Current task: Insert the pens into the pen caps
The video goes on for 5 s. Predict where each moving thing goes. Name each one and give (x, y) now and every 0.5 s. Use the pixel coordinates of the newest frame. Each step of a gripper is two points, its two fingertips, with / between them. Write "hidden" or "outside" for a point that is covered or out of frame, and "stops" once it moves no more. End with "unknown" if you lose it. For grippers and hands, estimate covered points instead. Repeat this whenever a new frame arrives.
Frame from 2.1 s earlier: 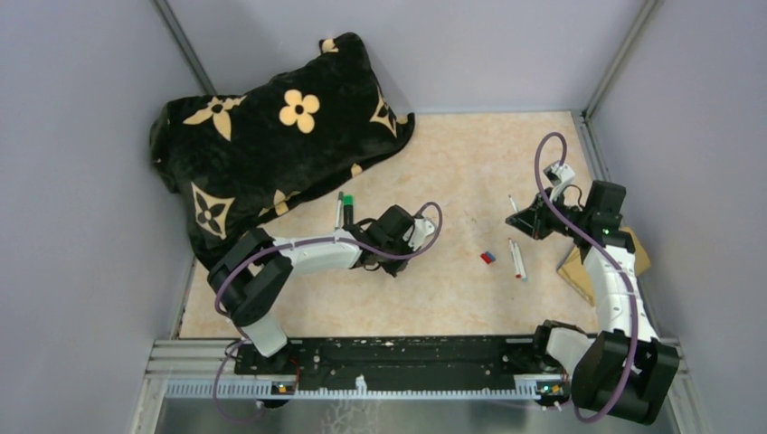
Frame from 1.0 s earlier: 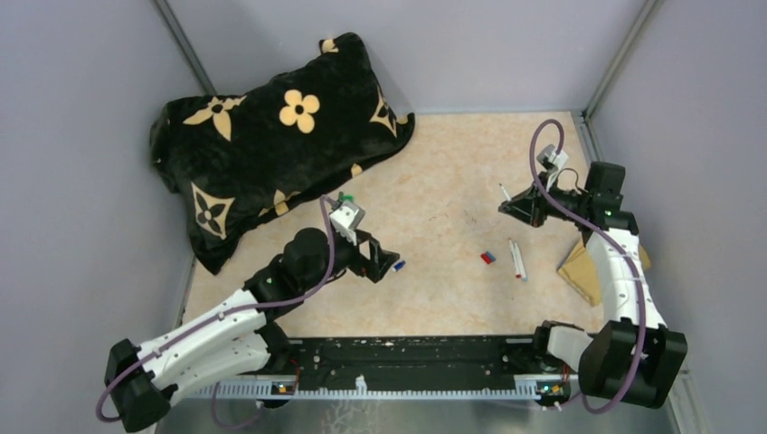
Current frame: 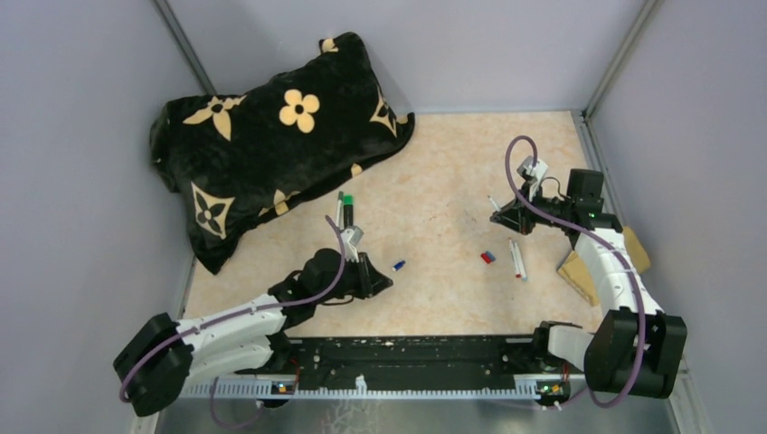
robot's left gripper: (389, 281)/(392, 282) (397, 282)/(397, 282) (390, 266)/(390, 266) (389, 255)/(389, 255) (388, 252)/(393, 252) (397, 252)/(407, 249) (392, 259)/(402, 256) (397, 258)/(400, 257) (385, 266)/(391, 267) (387, 267)/(388, 268) (395, 252)/(395, 252)

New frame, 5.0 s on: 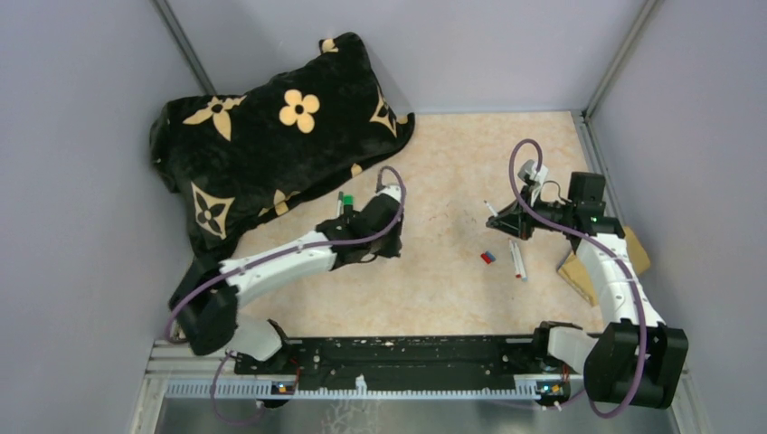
dark blue pen cap: hidden (428, 216) (440, 206) (445, 204) stops
white pen with blue tip: (496, 215) (482, 221) (469, 225) (459, 224) stops
robot's left gripper: (399, 245)/(399, 245) (428, 210)/(428, 210) (439, 199)/(439, 199) stops
robot's right gripper: (486, 222)/(487, 221) (472, 229)/(472, 229) (459, 237)/(459, 236) (452, 238)/(452, 238) stops

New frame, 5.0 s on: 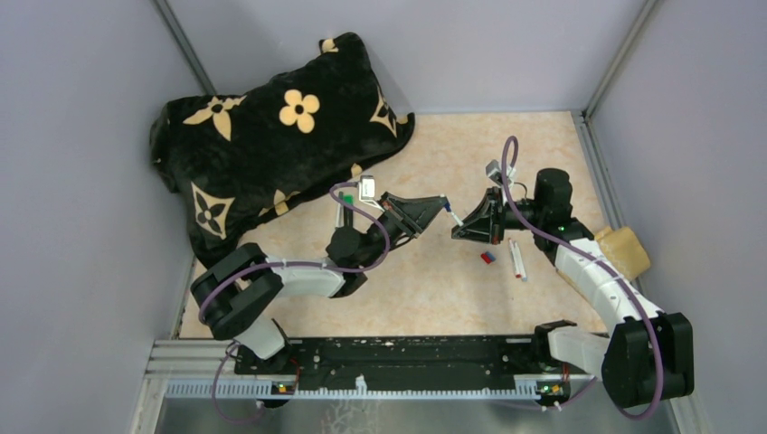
dark blue pen cap: (446, 205) (449, 207) (451, 203) (449, 204) (447, 205) (448, 208) (448, 210) (446, 208) (423, 209) (393, 213) hidden
white pen with blue tip: (457, 221) (458, 221) (459, 217) (458, 218) (457, 219) (458, 222) (458, 224) (455, 223) (432, 225) (387, 233) (361, 234)
robot's left gripper: (445, 198)/(445, 198) (449, 202)/(449, 202) (450, 200)/(450, 200) (452, 203)/(452, 203) (447, 217)/(453, 220) (435, 226)/(447, 233) (452, 215)/(459, 220) (457, 216)/(458, 217) (434, 217)/(435, 217) (381, 229)/(382, 229) (357, 222)/(359, 222)

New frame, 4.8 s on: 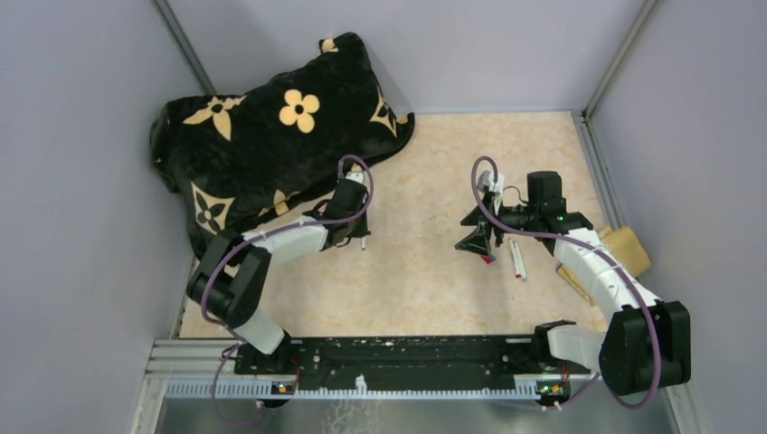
white pen with red tip: (514, 258) (514, 258) (514, 258) (514, 258) (514, 258) (514, 258) (513, 258) (509, 258) (491, 263) (477, 264) (479, 248)
red pen cap: (485, 258) (485, 258) (485, 258) (485, 258) (485, 258) (485, 258) (485, 258) (484, 259) (475, 267) (467, 273) (467, 273)
light blue pen cap: (490, 255) (490, 255) (490, 255) (490, 255) (490, 255) (490, 255) (490, 255) (488, 256) (477, 262) (467, 266) (467, 266)
robot's left gripper: (362, 226)/(364, 226) (351, 220)/(359, 220) (358, 220)/(367, 220) (374, 229)/(383, 231) (368, 227)/(383, 233) (369, 232)/(383, 237) (369, 233)/(383, 238) (370, 234)/(383, 238) (377, 239)/(388, 243) (380, 238)/(389, 242) (402, 253)/(409, 257)
robot's right gripper: (455, 245)/(460, 225) (457, 244)/(462, 224) (473, 239)/(481, 221) (492, 244)/(504, 227) (504, 256)/(512, 249) (508, 262)/(514, 258) (509, 263)/(513, 261) (504, 263)/(508, 260) (496, 261)/(497, 260) (477, 267)/(478, 266) (490, 256)/(491, 255)

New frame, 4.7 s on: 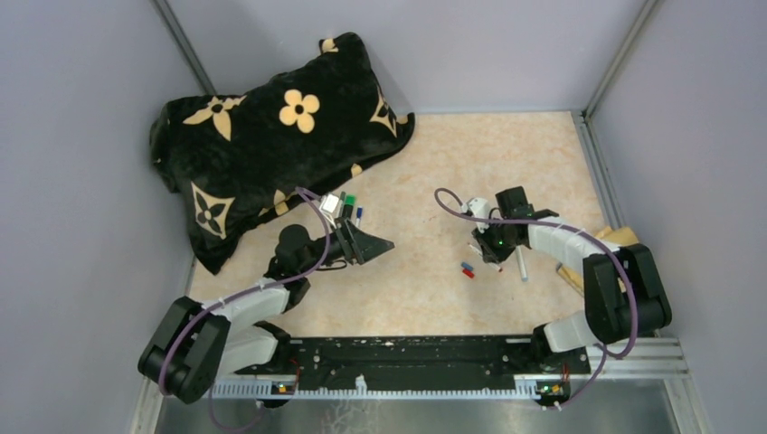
white pen with red tip: (484, 257) (475, 240) (459, 228) (458, 232) (457, 236) (459, 238) (462, 240) (475, 230) (489, 219) (496, 215) (496, 215)
robot's left gripper: (385, 241)/(394, 244) (420, 254)/(427, 257) (444, 230)/(450, 234) (457, 217)/(461, 220) (463, 218)/(463, 218) (467, 219)/(467, 220) (452, 206)/(461, 217) (434, 221)/(444, 234) (459, 288)/(463, 288) (470, 272)/(477, 270) (463, 275)/(472, 274)
robot's right gripper: (486, 259)/(487, 258) (484, 246)/(486, 245) (460, 230)/(460, 228) (455, 236)/(455, 235) (455, 237)/(455, 235) (450, 244)/(451, 242) (452, 246)/(452, 245) (474, 234)/(475, 233) (489, 224)/(489, 223) stops

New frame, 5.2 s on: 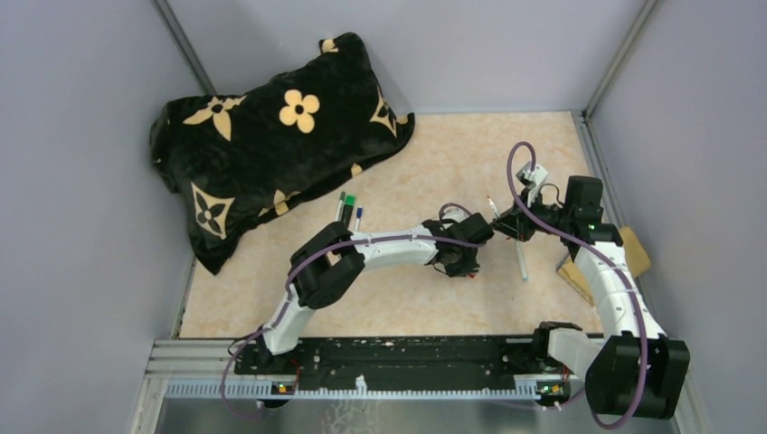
white pen with red tip: (496, 215) (498, 214) (500, 213) (501, 212) (501, 212) (501, 212) (501, 212) (501, 211) (501, 212) (498, 218) (480, 235)
red pen cap: (469, 273) hidden hidden hidden (439, 270) (439, 269) (426, 275) (408, 284) (406, 285) hidden (415, 218)
robot's left gripper: (465, 274)/(474, 272) (464, 273)/(472, 272) (446, 271)/(453, 271) (420, 268)/(436, 274) (433, 259)/(444, 267) (438, 263)/(444, 268) (434, 267)/(436, 268) (406, 281)/(410, 284) (403, 285)/(404, 287) (405, 270)/(405, 270) (417, 221)/(417, 221)
robot's right gripper: (491, 223)/(491, 222) (493, 221)/(493, 221) (494, 220)/(494, 220) (494, 220)/(495, 219) (494, 220)/(495, 219) (495, 220)/(495, 219) (495, 220)/(496, 219) (495, 220)/(495, 219) (495, 220)/(495, 219) (490, 224)/(490, 223) (471, 243)/(471, 242)

